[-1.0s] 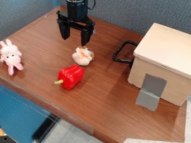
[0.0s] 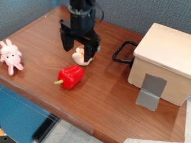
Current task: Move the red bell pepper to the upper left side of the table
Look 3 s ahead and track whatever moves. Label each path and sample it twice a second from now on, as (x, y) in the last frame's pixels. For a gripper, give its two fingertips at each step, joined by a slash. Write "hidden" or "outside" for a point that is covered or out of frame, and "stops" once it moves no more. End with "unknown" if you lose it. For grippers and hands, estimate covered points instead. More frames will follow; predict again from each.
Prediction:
red bell pepper: (70, 77) (71, 81) (69, 81) (63, 34) (58, 20) (55, 27) (55, 30)
black robot gripper: (67, 51)/(87, 61) (64, 73)/(82, 86) (62, 81)/(76, 92) (56, 34)/(73, 42) (51, 22)/(67, 27) (47, 27)/(62, 33) (47, 30)/(63, 35)

